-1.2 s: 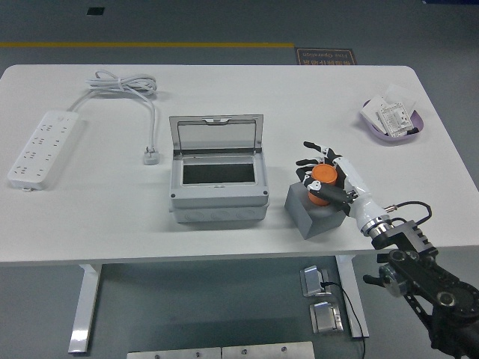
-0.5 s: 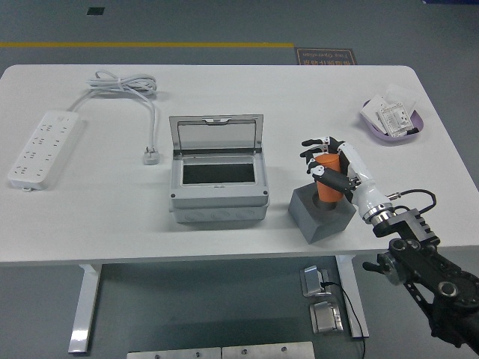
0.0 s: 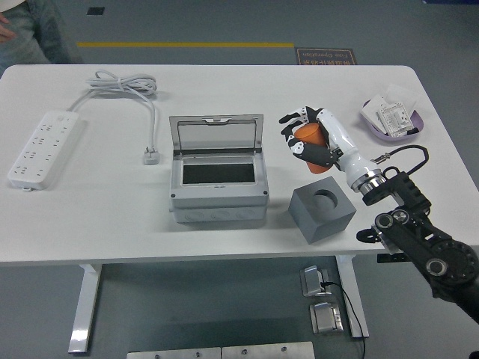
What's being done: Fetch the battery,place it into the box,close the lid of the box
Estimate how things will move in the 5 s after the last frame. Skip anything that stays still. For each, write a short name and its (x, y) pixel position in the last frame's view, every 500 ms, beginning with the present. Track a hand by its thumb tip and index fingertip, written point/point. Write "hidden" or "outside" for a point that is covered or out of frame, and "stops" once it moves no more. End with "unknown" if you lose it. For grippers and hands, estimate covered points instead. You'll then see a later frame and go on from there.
orange cylindrical battery: (314, 148) (260, 147) (231, 159) (238, 158) (236, 165) (222, 182) hidden hidden hidden hidden hidden
transparent hinged box lid: (217, 134) (217, 134) (217, 134) (217, 134) (219, 136) (219, 136) (219, 136) (219, 136) (219, 137) (219, 145) (219, 158)
white and black robot hand: (290, 141)/(280, 121) (233, 152)/(221, 139) (204, 169)/(192, 158) (211, 166)/(201, 156) (205, 168)/(193, 149) (205, 159)/(202, 134) (212, 107)/(208, 84) (204, 87)/(203, 67) (205, 111)/(204, 92) (203, 138)/(200, 120) (208, 152)/(204, 134)
human hand on the left: (9, 21)/(16, 35) (75, 45)/(80, 56) (129, 63)/(130, 76) (183, 138)/(172, 146) (180, 145)/(173, 151) (179, 144)/(173, 159) stops
human hand on the right: outside outside (254, 78)/(257, 88) (257, 134)/(272, 147) (258, 141)/(269, 152) (257, 141)/(269, 154) (253, 147)/(267, 160) stops

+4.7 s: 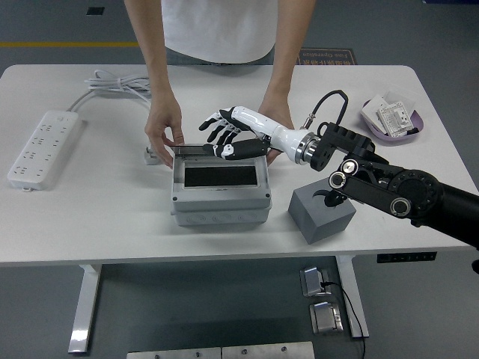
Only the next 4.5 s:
transparent hinged box lid: (219, 150) (220, 163) (221, 170) stops
white and black robot hand: (204, 147)/(200, 129) (212, 154)/(207, 137) (226, 171)/(222, 153) (332, 113)/(317, 84) (405, 127)/(400, 93) (433, 92)/(406, 94) (419, 78)/(393, 82) (415, 58)/(412, 57) (416, 76)/(415, 71) (403, 84)/(394, 79)
human hand on the left: (180, 145)/(173, 162) (180, 145)/(172, 163) (97, 30)/(106, 57) outside outside outside outside outside outside outside
human hand on the right: (254, 145)/(267, 161) (254, 145)/(269, 158) (250, 104)/(258, 117) outside outside outside outside outside outside outside

